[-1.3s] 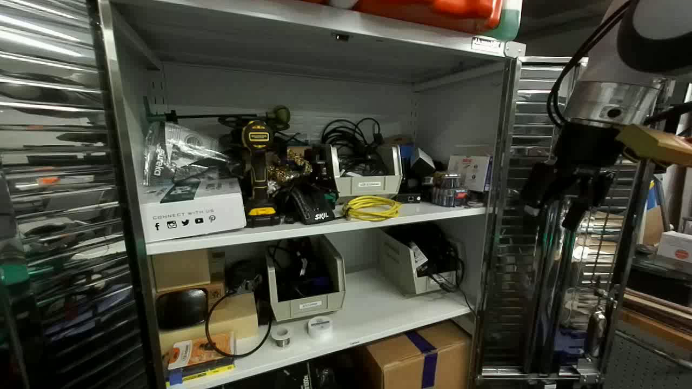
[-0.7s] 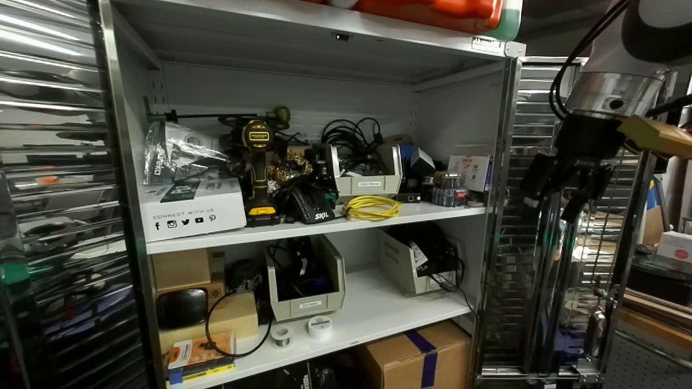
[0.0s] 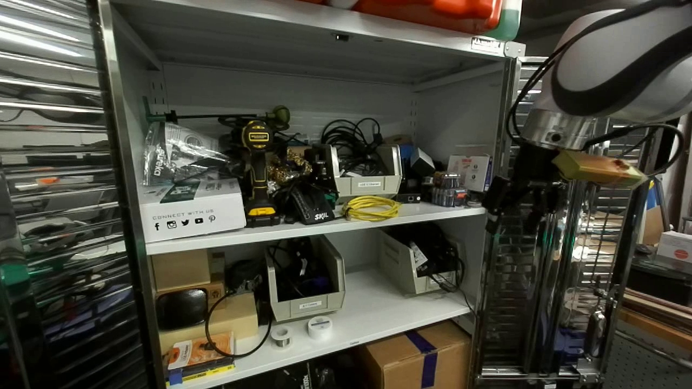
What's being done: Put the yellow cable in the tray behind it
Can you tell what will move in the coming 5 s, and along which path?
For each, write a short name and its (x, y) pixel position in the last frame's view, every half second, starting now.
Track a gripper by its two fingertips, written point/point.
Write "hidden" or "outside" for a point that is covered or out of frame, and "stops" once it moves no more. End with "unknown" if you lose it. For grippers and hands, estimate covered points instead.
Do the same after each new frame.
coiled yellow cable: (371, 209) (371, 209) (371, 209) (371, 209) (374, 209) (381, 213) (389, 209) (399, 193) (388, 172) (377, 152) (365, 139)
gripper: (526, 231)/(491, 232) (471, 219)/(438, 216) (436, 208)/(405, 203) (422, 209)/(391, 204) (415, 212)/(391, 211) (411, 215)/(404, 216) (414, 210)/(411, 210) (426, 188)/(423, 188) (425, 161)/(422, 161) (406, 134)/(403, 133) (388, 132)/(384, 132)

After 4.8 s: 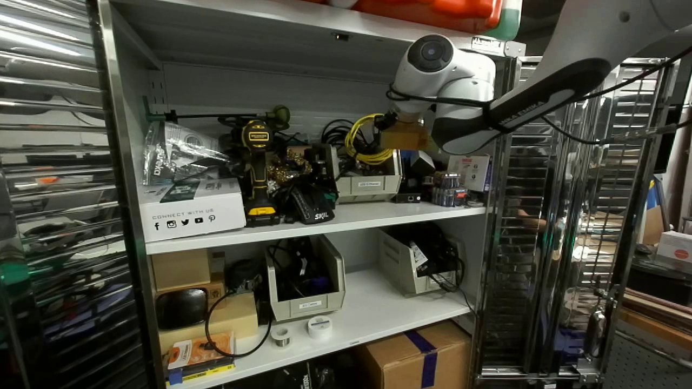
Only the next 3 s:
coiled yellow cable: (370, 139) (358, 140) (365, 143) (363, 153) stops
gripper: (395, 135)/(392, 135) (383, 134)/(379, 134) (389, 136)/(386, 136) (384, 137)/(375, 138) (375, 136)/(348, 136) (384, 160)/(351, 158) (451, 175)/(410, 173)

